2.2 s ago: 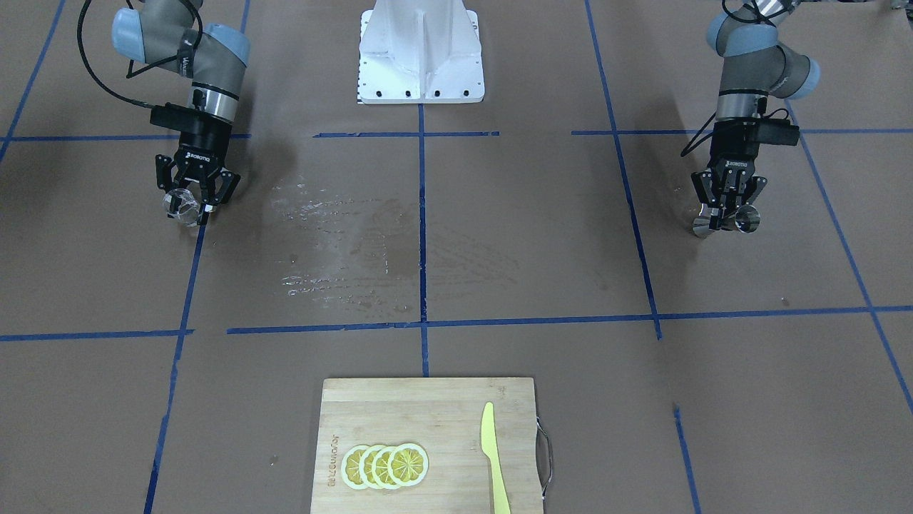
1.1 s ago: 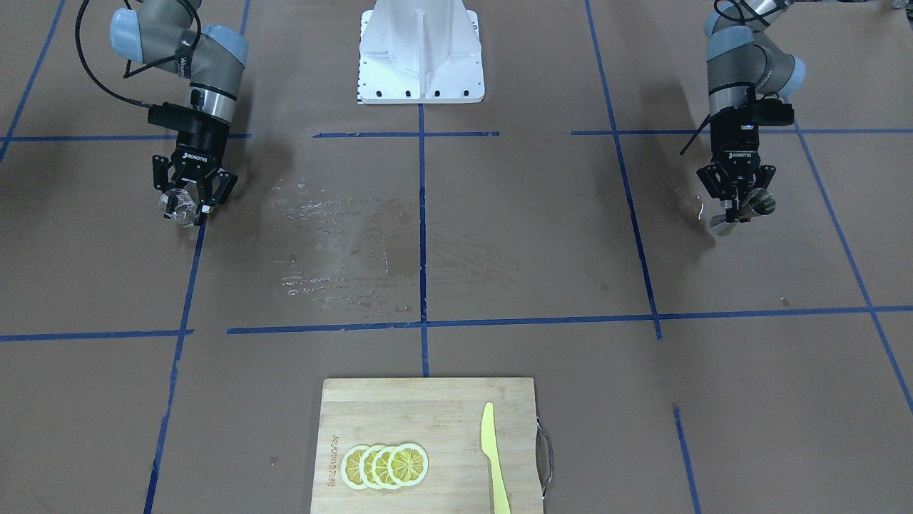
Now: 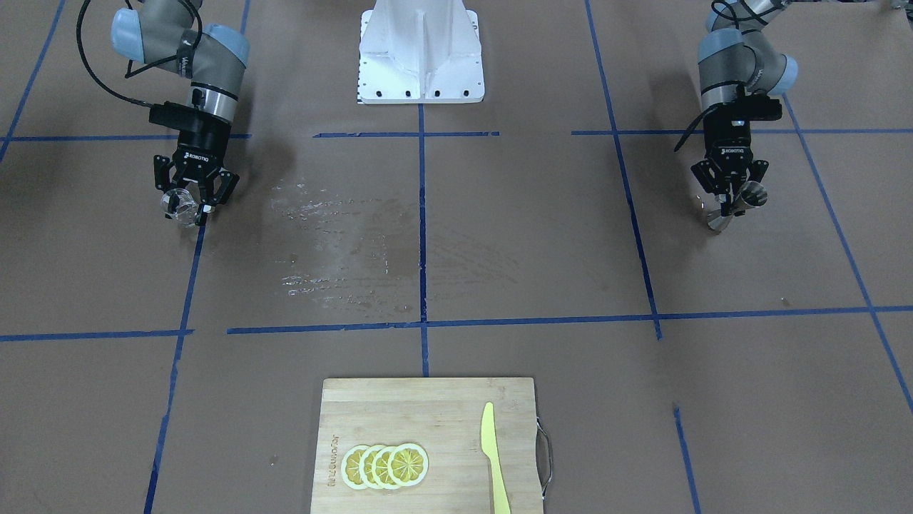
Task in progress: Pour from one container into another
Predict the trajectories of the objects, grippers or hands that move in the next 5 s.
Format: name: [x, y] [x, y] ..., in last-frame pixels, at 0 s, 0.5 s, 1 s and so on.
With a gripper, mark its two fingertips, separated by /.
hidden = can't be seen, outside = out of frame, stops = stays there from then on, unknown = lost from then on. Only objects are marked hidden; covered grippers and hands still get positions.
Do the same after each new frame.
robot's left gripper: [738, 216]/[728, 216] [734, 215]/[724, 215] [730, 214]/[720, 214] [738, 211]/[706, 211] [738, 207]/[694, 206] [732, 196]/[688, 192] [745, 173]/[701, 167] [765, 150]/[721, 144] [830, 153]/[777, 146] [831, 157]/[778, 144] [832, 152]/[784, 133]

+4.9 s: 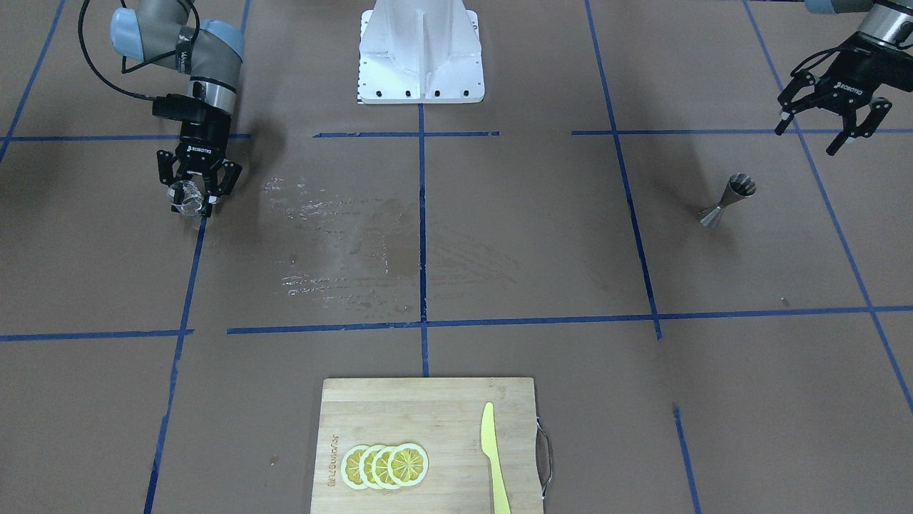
robot's left gripper: [827, 154]/[779, 135] [839, 151]/[791, 132] [841, 152]/[793, 133] [845, 152]/[797, 133] [847, 153]/[799, 134] [850, 157]/[801, 139] [884, 170]/[833, 157] outside/[892, 175] outside outside outside
robot's right gripper: [204, 218]/[178, 214] [202, 216]/[176, 212] [197, 216]/[171, 212] [203, 216]/[165, 209] [216, 200]/[167, 193] [206, 167]/[153, 162] [199, 155]/[143, 153] [156, 172]/[94, 173] [73, 186]/[2, 194] outside outside

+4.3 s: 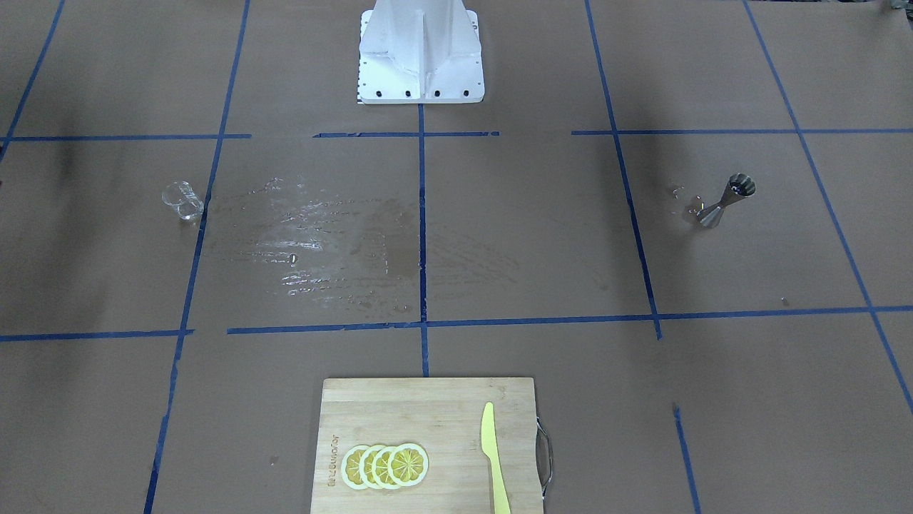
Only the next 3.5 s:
robot's left gripper: outside outside outside outside/[908, 161] outside/[907, 149] stops

